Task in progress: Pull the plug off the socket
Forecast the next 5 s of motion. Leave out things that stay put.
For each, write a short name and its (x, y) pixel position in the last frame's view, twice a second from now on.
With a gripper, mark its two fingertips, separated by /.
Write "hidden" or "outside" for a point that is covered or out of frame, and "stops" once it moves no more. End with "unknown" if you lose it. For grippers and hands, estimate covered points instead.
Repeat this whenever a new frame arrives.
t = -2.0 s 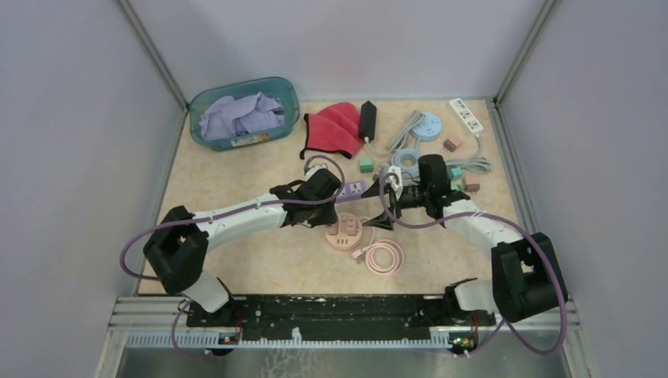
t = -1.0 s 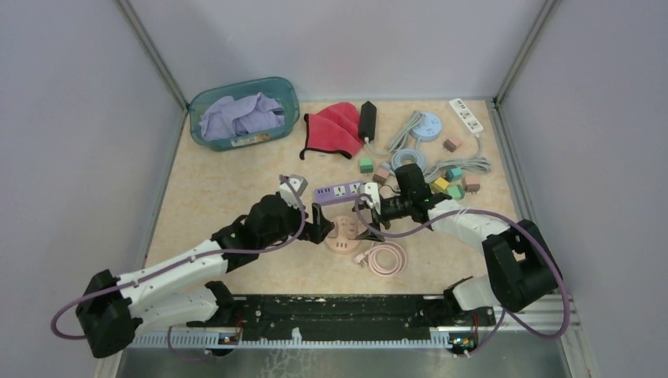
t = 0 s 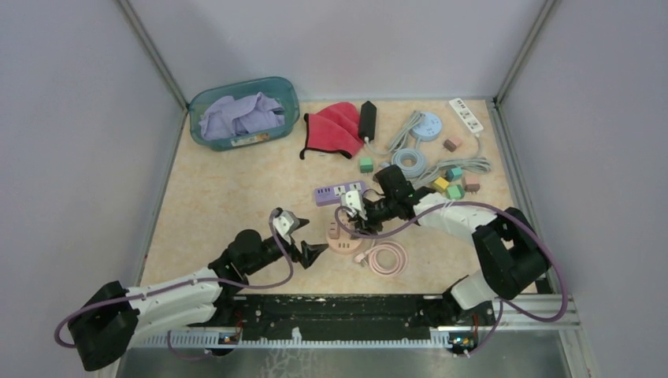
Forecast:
pink plug adapter B: (334, 231) (337, 242) stops
robot's left gripper: (311, 222)/(328, 244) (321, 231)/(333, 258) (333, 234)/(341, 258) (340, 235)/(346, 252) stops
robot's right gripper: (350, 236)/(348, 223) (356, 247)/(350, 235) (356, 248)/(350, 237) (356, 248)/(350, 237) (356, 248)/(350, 236) (358, 250)/(349, 233) (354, 248)/(349, 236) stops

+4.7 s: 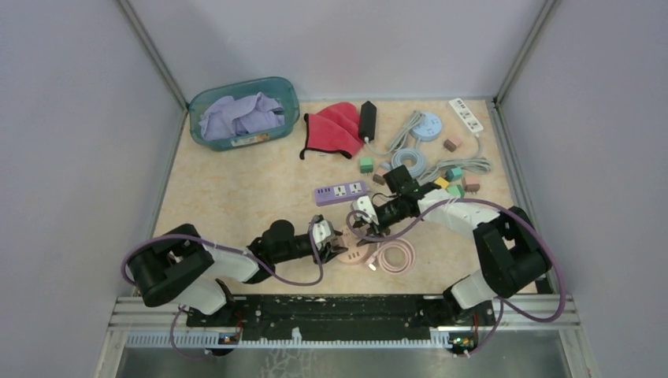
pink plug adapter A: (361, 233) (359, 234) (364, 235) (361, 233) (365, 209) (376, 189) (390, 182) hidden hidden hidden hidden
robot's right gripper: (356, 243)/(351, 231) (350, 243)/(347, 231) (356, 241)/(353, 229) (346, 243)/(342, 230) (356, 218)/(355, 205) (369, 190)/(374, 179) (379, 174)/(388, 167) (382, 179)/(391, 173) (381, 179)/(393, 172) (378, 182)/(391, 173) (364, 199)/(370, 183)

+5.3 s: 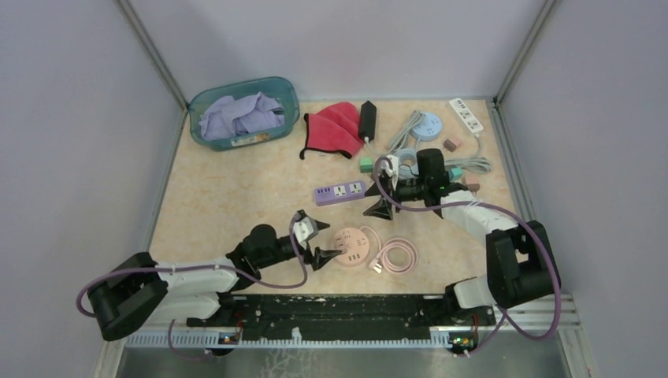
robot's left gripper: (331, 227)/(342, 251) (315, 220)/(332, 243) (307, 232)/(327, 248) (307, 238)/(328, 251) (306, 237)/(327, 249) (303, 236)/(325, 248) (301, 235)/(323, 246) (299, 236)/(321, 247) (298, 236)/(320, 247) (298, 237)/(320, 248) (304, 238)/(324, 251)
robot's right gripper: (363, 212)/(364, 195) (362, 228)/(358, 207) (353, 244)/(347, 222) (351, 252)/(343, 230) (351, 253)/(343, 231) (350, 253)/(341, 231) (351, 256)/(341, 234) (350, 257)/(341, 234) (350, 258)/(340, 236) (340, 259)/(333, 241) (338, 251)/(335, 239)

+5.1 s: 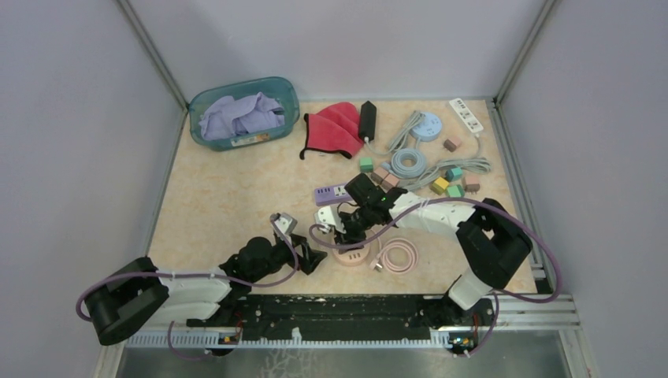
round pink socket: (351, 247) (354, 228) (348, 223) (349, 220) (347, 221) (344, 221) (343, 220) (342, 221) stops
pink plug adapter B: (348, 239) (353, 217) (350, 211) (352, 208) (349, 210) (345, 213) stops
robot's left gripper: (307, 239)/(326, 252) (318, 233)/(332, 243) (324, 234)/(334, 235) (344, 230)/(348, 226) (343, 234)/(347, 230) (338, 231)/(341, 228) stops
robot's right gripper: (339, 250)/(335, 238) (341, 224)/(341, 213) (336, 213)/(339, 204) (336, 211)/(340, 202) (334, 213)/(340, 204) (332, 212)/(338, 204) (333, 211)/(339, 203) (327, 213)/(334, 205) stops

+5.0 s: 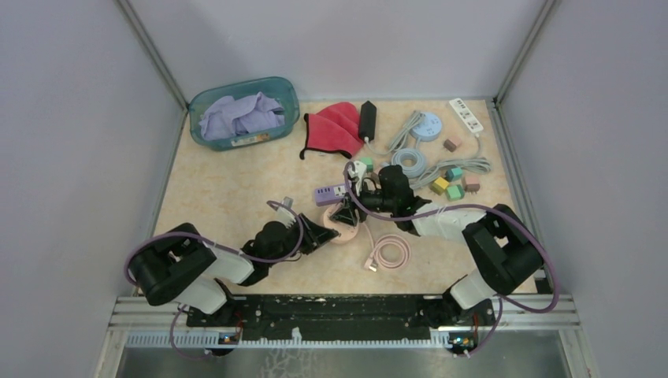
pink plug adapter B: (341, 215) (340, 216) (339, 215) (338, 212) (343, 198) (356, 190) (362, 182) (366, 177) (366, 178) (370, 184) (378, 197)
robot's right gripper: (330, 216)/(334, 207) (327, 216)/(332, 207) (328, 216)/(333, 207) (326, 211)/(331, 202) (331, 197)/(335, 187) (347, 190)/(352, 182) (353, 181)/(360, 174) (360, 172)/(369, 168) (358, 172)/(367, 169) (358, 173)/(372, 173) (365, 165)/(387, 165)

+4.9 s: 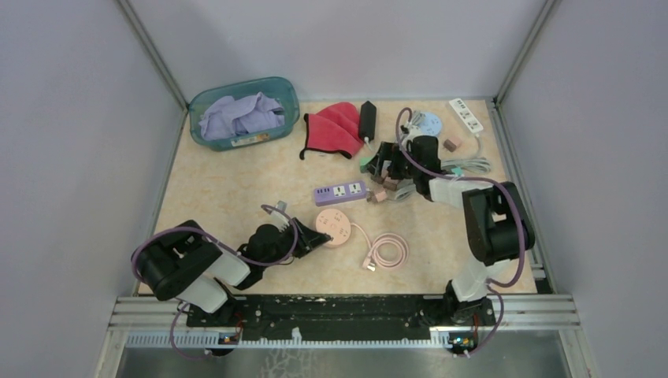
round pink socket: (332, 228) (332, 228) (330, 227) (303, 216) (276, 205) (249, 194) (246, 191) (245, 189) (243, 193) stops
pink plug adapter B: (379, 195) (374, 208) stops
coiled pink cord: (387, 250) (387, 250) (385, 250) (356, 236) (327, 222) (298, 208) (292, 204) stops
robot's left gripper: (325, 238)/(329, 235) (325, 238)/(329, 235) (323, 238)/(327, 236) (305, 230)/(310, 229) (272, 213)/(278, 211) (247, 206)/(252, 201) (245, 203)/(248, 198) (244, 199)/(247, 193) (241, 210)/(247, 198) (238, 213)/(246, 195) (245, 204)/(255, 183)
robot's right gripper: (365, 167)/(387, 168) (362, 159)/(381, 149) (362, 185)/(372, 162) stops

